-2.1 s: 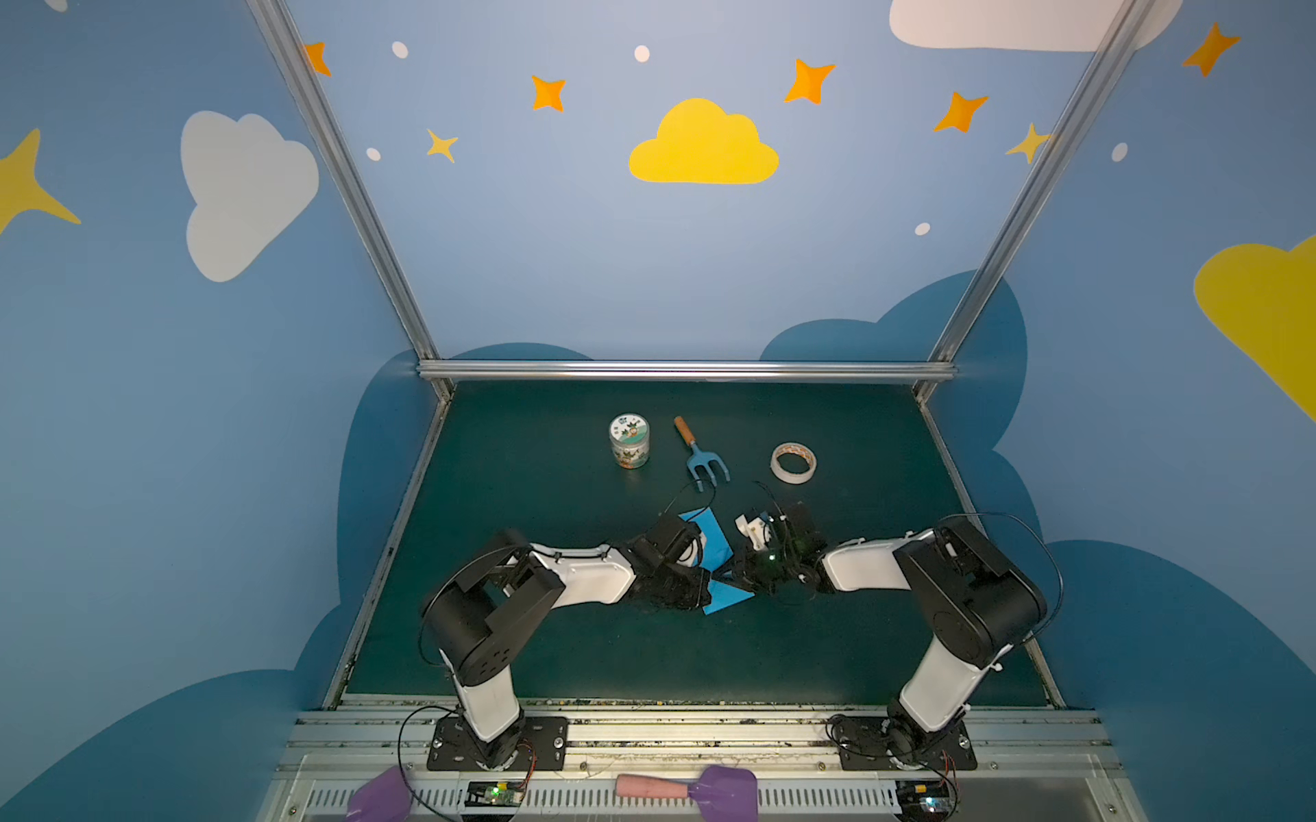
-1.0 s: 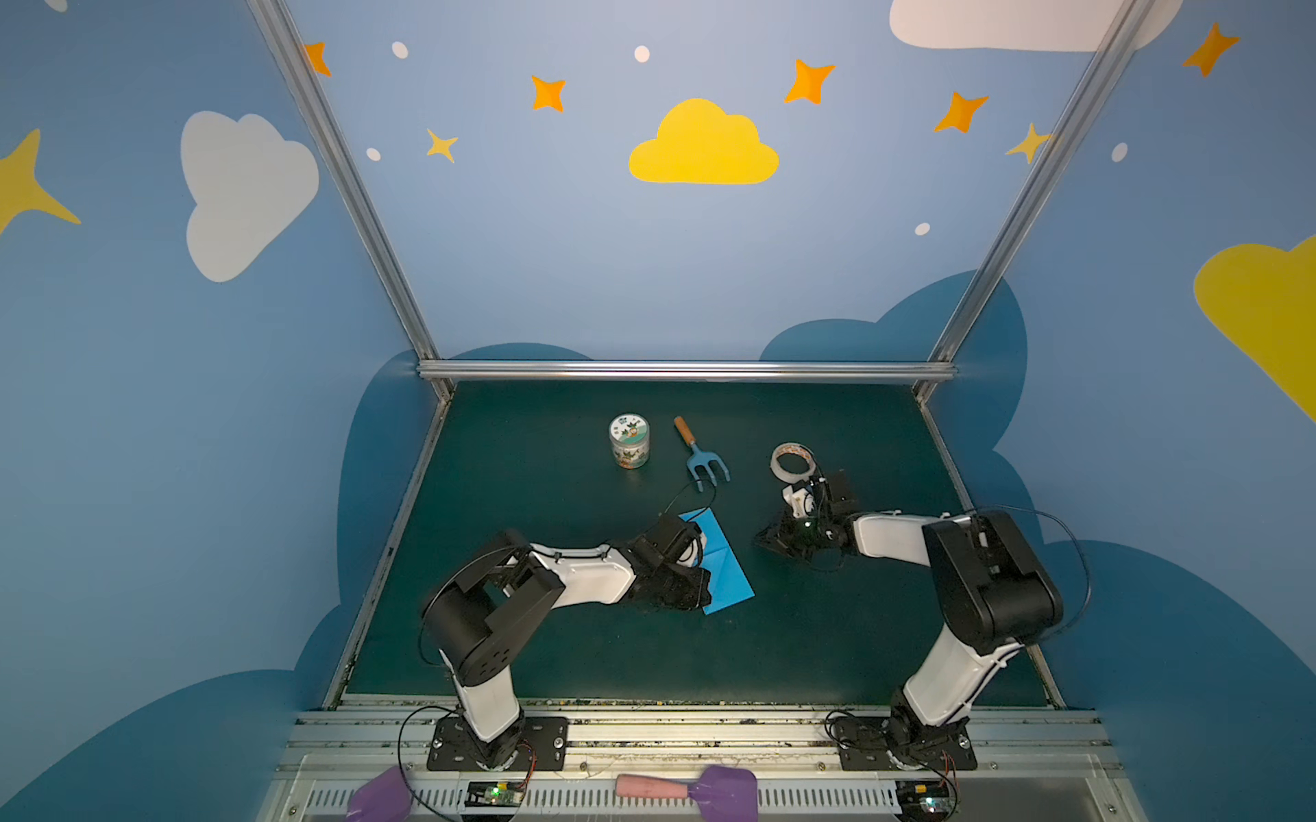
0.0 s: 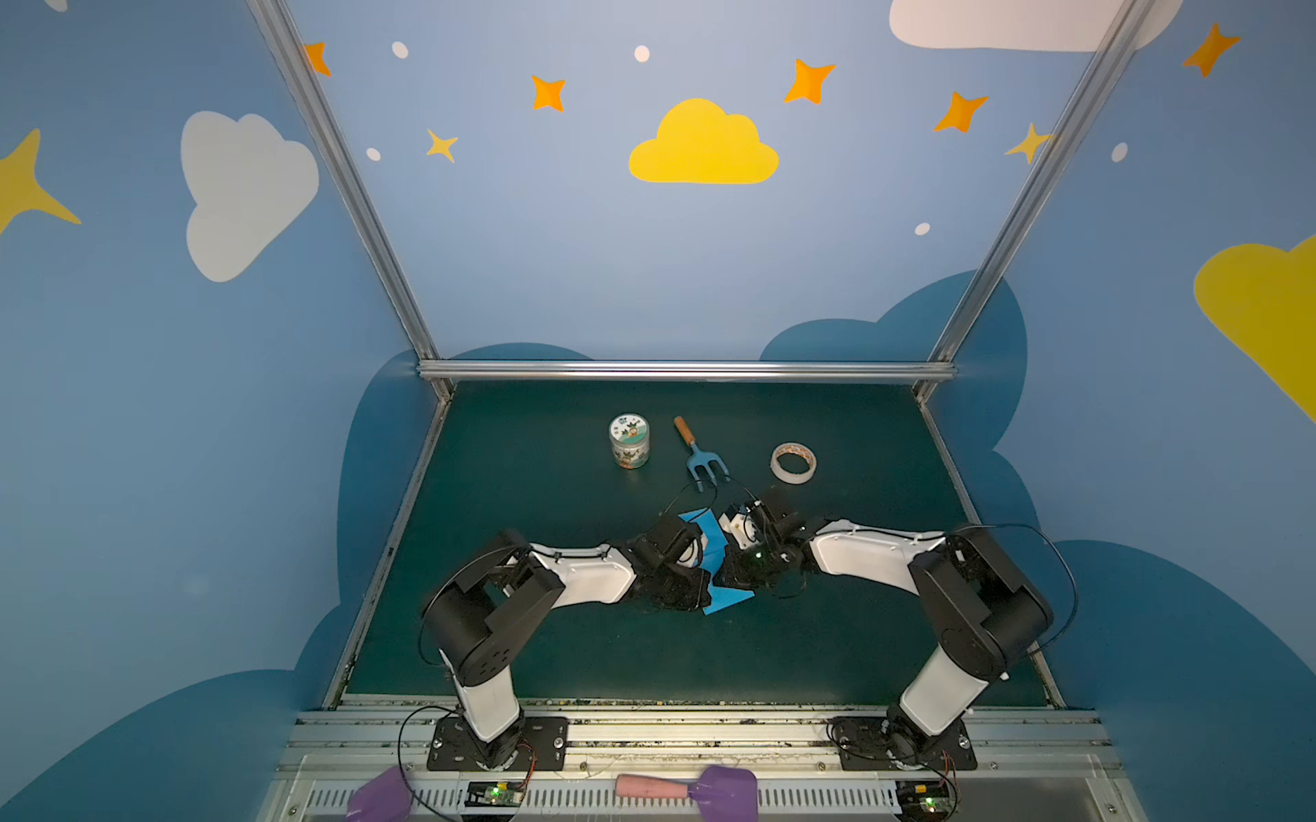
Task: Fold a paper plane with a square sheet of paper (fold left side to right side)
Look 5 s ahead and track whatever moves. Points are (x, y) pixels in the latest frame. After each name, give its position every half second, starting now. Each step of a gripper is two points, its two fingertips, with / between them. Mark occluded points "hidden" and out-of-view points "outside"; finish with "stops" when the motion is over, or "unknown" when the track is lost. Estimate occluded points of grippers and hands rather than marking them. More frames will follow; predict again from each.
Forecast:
right gripper: (716, 584)/(714, 577) (721, 573)/(719, 567) (726, 563)/(724, 557) (730, 553)/(728, 547) (737, 549)/(735, 543) (724, 558)/(722, 551) stops

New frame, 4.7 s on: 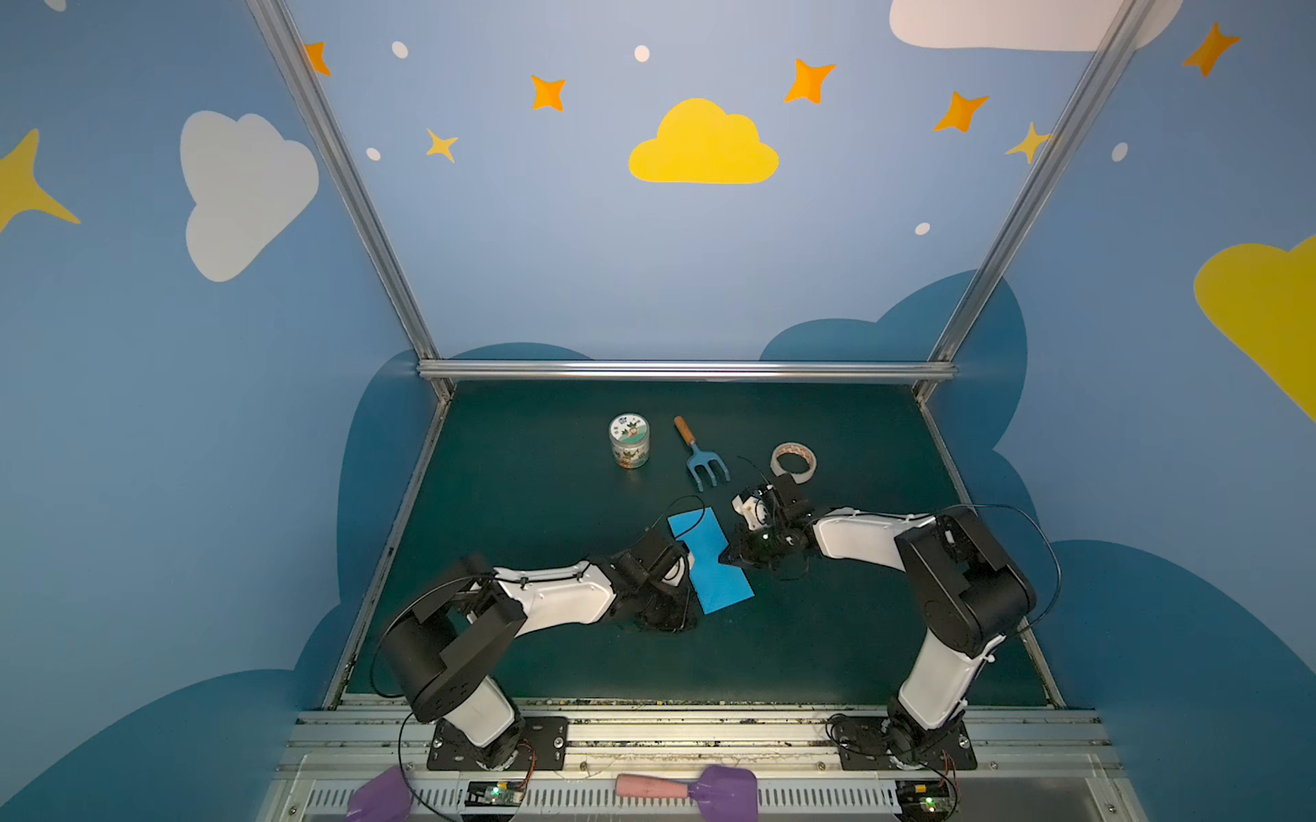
left gripper: (697, 623)/(697, 616) (697, 579)/(697, 572) (697, 563)/(697, 557) stops

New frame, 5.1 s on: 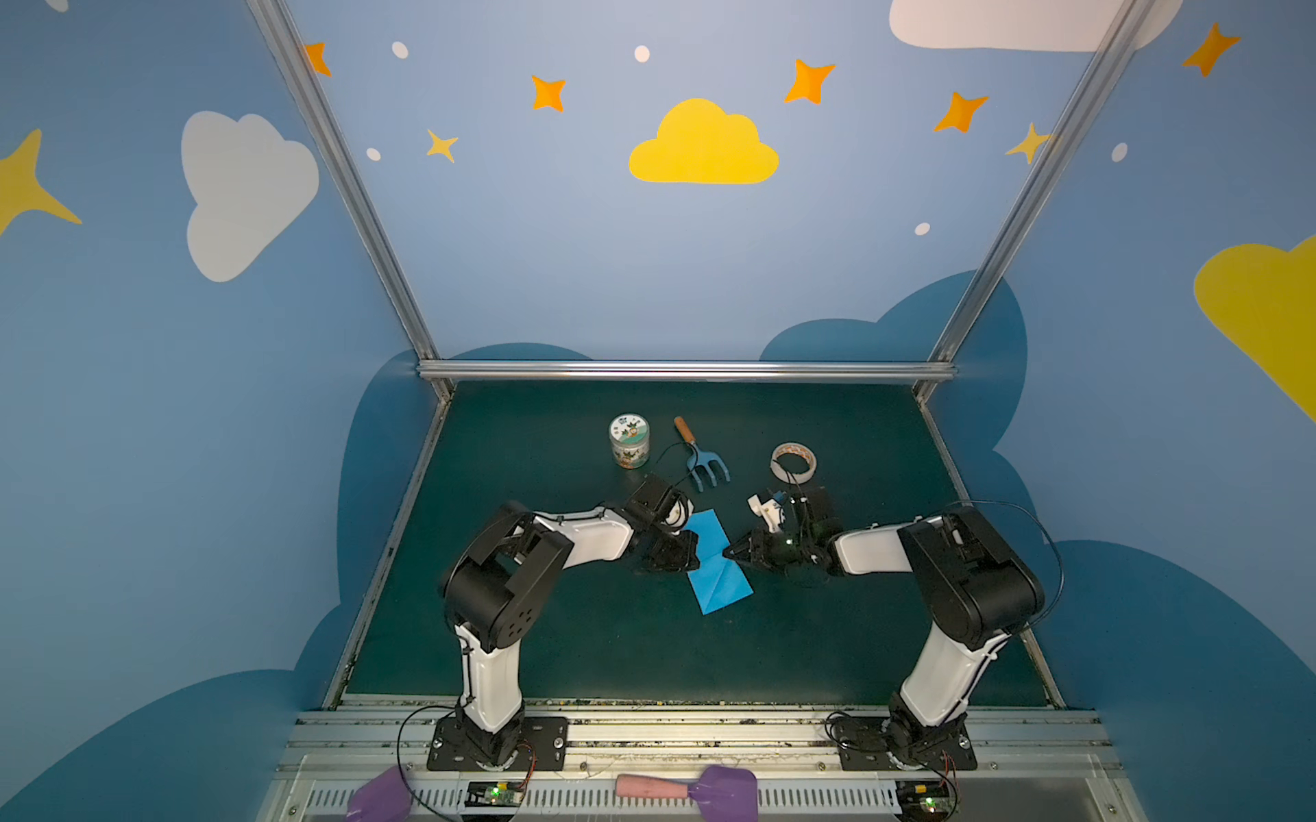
blue paper sheet: (709, 559) (709, 559) (720, 555) (771, 534) (805, 548) (757, 569) (735, 573) stops
left gripper: (697, 565)/(697, 559) (697, 565)/(697, 559) (692, 560)/(692, 553) (666, 537)/(669, 524) (644, 526)/(648, 509) (623, 521)/(629, 505) (628, 527)/(634, 512) (651, 543)/(656, 529) (674, 556)/(677, 544) (697, 568)/(698, 558) (720, 580)/(720, 571)
right gripper: (726, 557)/(722, 551) (726, 555)/(722, 549) (736, 554)/(732, 548) (784, 540)/(783, 532) (758, 520)/(756, 511) (649, 550)/(648, 538) (662, 565)/(661, 555) (727, 574)/(725, 567) (753, 578)/(751, 572) stops

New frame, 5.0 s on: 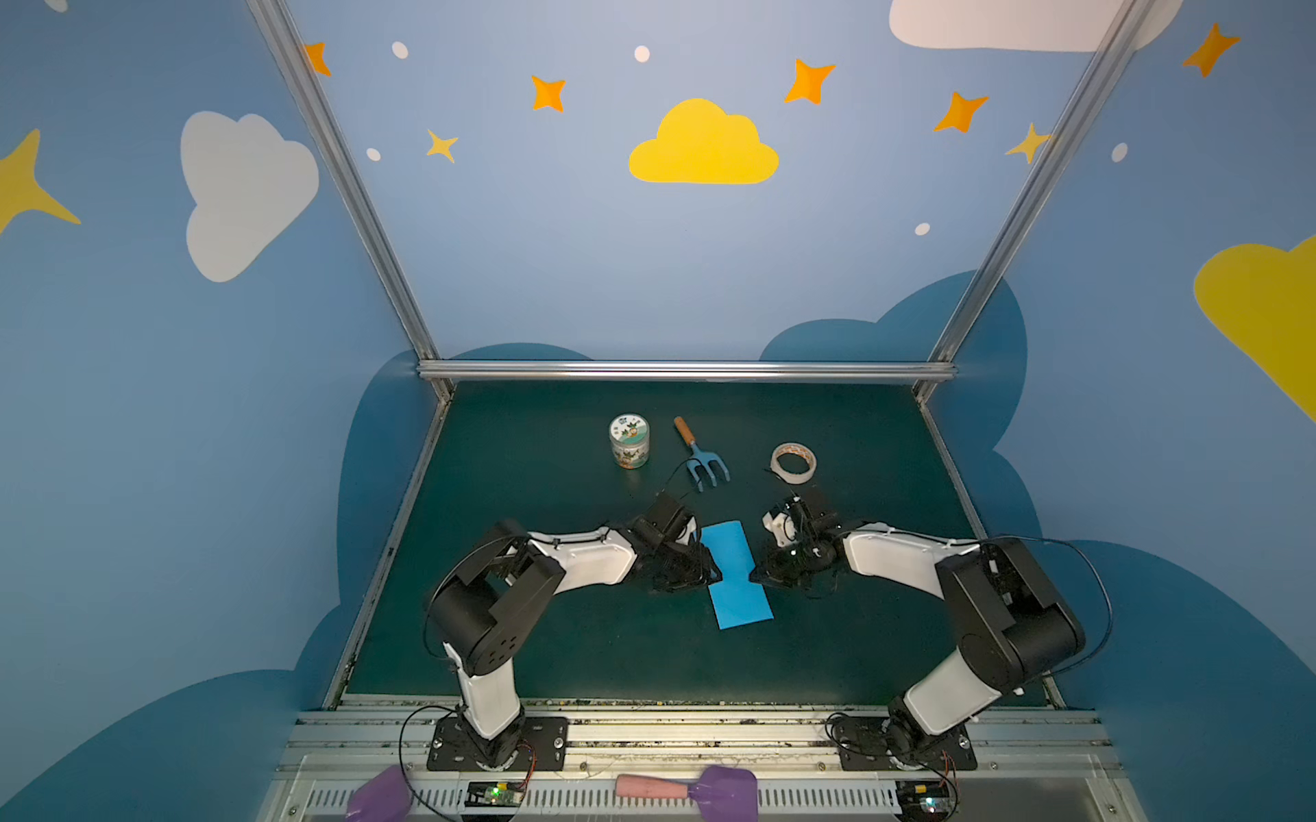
left gripper: (720, 580)/(720, 571) (732, 571)/(732, 565) (734, 551)/(734, 545) (728, 557)/(728, 551) (722, 564)/(722, 558) (717, 569)/(717, 563) (713, 566)/(713, 560) (711, 565)/(711, 559) (711, 565)/(711, 559) (691, 540)/(697, 528) (717, 549)/(721, 540)
right gripper: (753, 582)/(751, 575) (753, 582)/(751, 575) (753, 582)/(751, 575) (747, 580)/(745, 574) (741, 579)/(739, 572) (730, 580)/(729, 573) (699, 593)/(703, 582) (681, 605)/(686, 593) (685, 582)/(693, 569) (722, 608)/(720, 600) (723, 607)/(721, 598)

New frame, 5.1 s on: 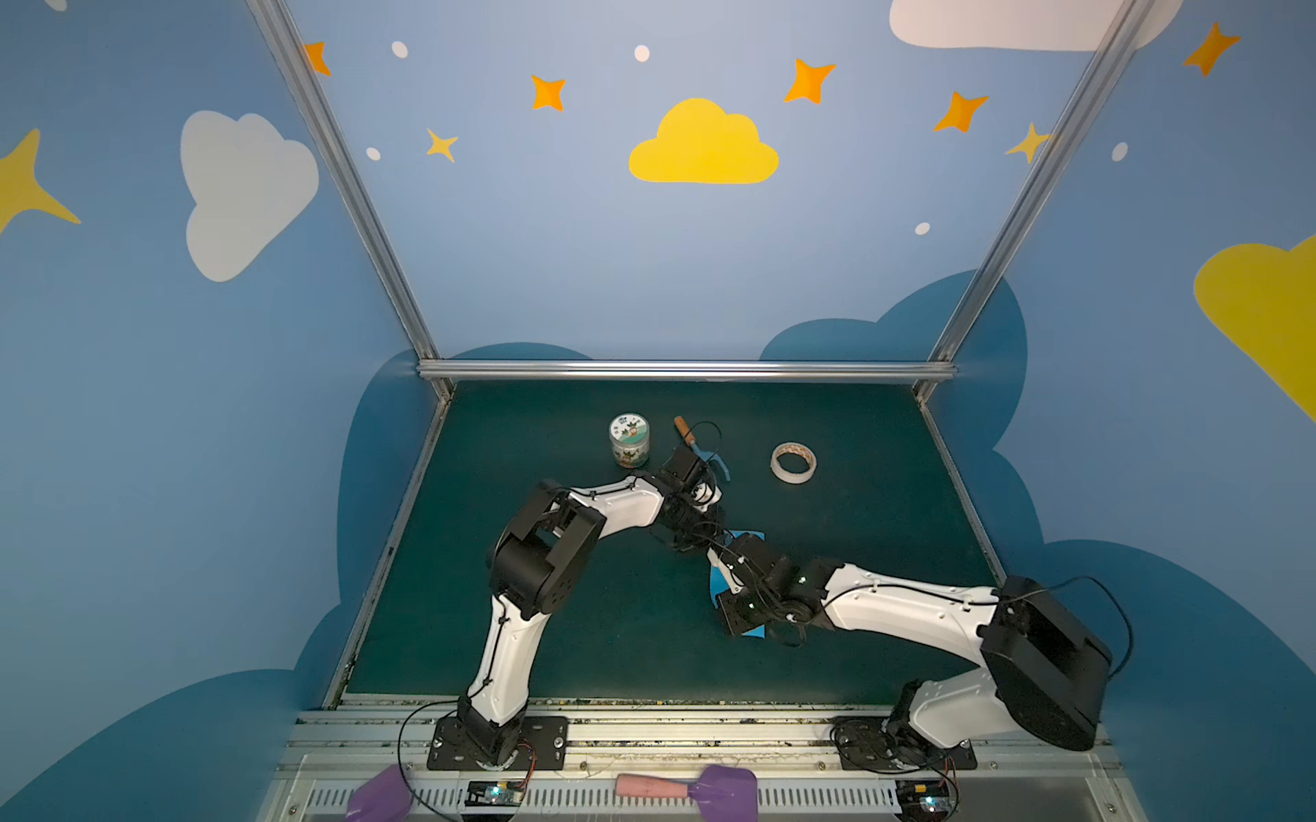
left gripper: (722, 551)/(726, 543) (724, 559)/(726, 553) (724, 559)/(726, 553) (724, 559)/(726, 553) (724, 559)/(726, 553) (724, 559)/(726, 553) (724, 559)/(726, 553) (724, 559)/(726, 553) (729, 566)/(731, 559) (743, 582)/(743, 576) (747, 591)/(747, 585)
right gripper: (724, 606)/(722, 598) (736, 614)/(734, 606) (753, 604)/(751, 596) (757, 598)/(755, 592) stops

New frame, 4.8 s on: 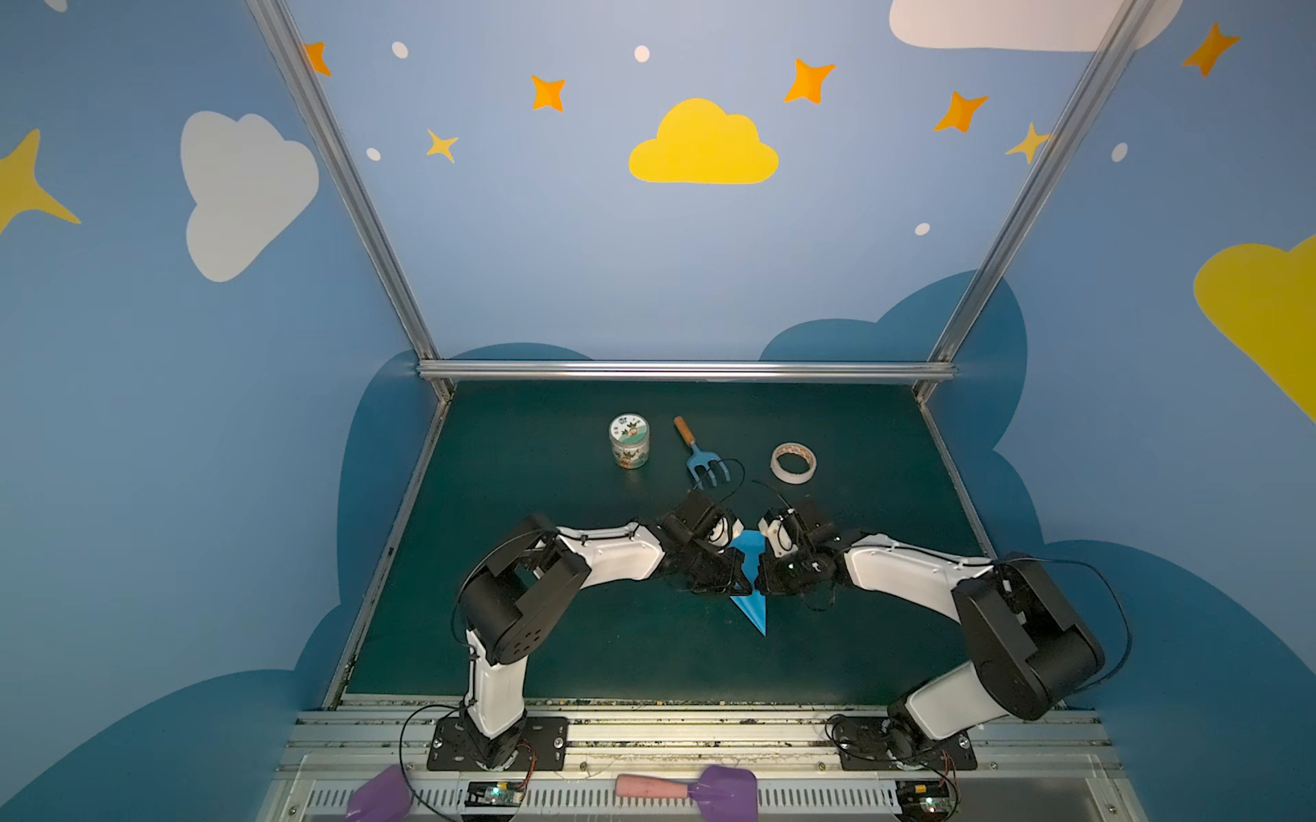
left gripper: (751, 592)/(751, 586) (742, 591)/(742, 585) (733, 590)/(733, 584) (708, 578)/(708, 572) (707, 573)/(707, 567) (734, 583)/(734, 577) stops
right gripper: (759, 592)/(757, 586) (759, 592)/(757, 586) (759, 592)/(757, 586) (759, 592)/(757, 586) (759, 592)/(757, 586) (757, 591)/(755, 585) (754, 583)/(752, 576) (745, 589)/(743, 583) (740, 600)/(738, 594) (746, 612)/(744, 606) (758, 630)/(756, 623)

